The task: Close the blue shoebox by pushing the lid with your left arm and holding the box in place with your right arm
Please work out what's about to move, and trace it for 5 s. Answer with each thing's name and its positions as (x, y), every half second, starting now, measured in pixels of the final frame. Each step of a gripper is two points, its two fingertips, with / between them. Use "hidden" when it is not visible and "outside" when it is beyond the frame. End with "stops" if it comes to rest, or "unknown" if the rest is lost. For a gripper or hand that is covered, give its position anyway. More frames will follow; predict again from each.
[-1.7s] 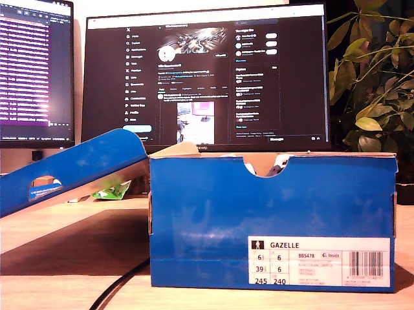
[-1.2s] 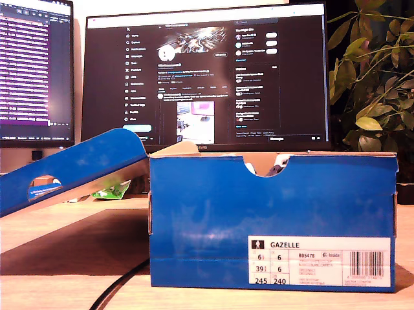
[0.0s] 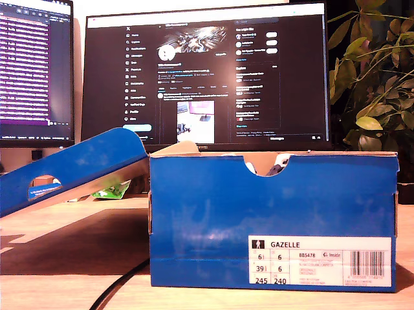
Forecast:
blue shoebox lid: (68, 173) (68, 173) (65, 142) (85, 91) (180, 61) (268, 96) (283, 151) (283, 160) (283, 169) stops
left gripper: outside outside outside (87, 87)/(87, 82) (178, 27)/(178, 22) outside (175, 44)/(175, 39) (143, 49)/(143, 44) (112, 54)/(112, 50) (72, 35)/(73, 30) (38, 14)/(38, 10)
right gripper: outside (359, 189)/(356, 185) (355, 192)/(352, 188) (354, 192)/(351, 189) (356, 194)/(353, 191) (361, 149)/(358, 145) (327, 120)/(325, 116) (331, 90)/(329, 86) (336, 60)/(334, 56) outside outside

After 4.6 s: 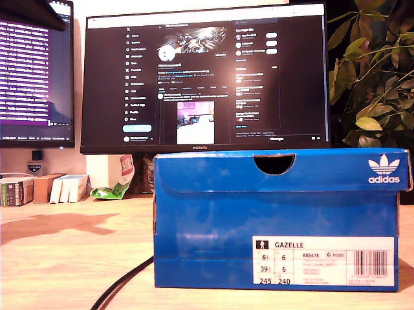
left gripper: (64, 30)/(65, 25) (31, 10)/(32, 6) (17, 23)/(18, 18) outside outside outside outside outside outside outside outside

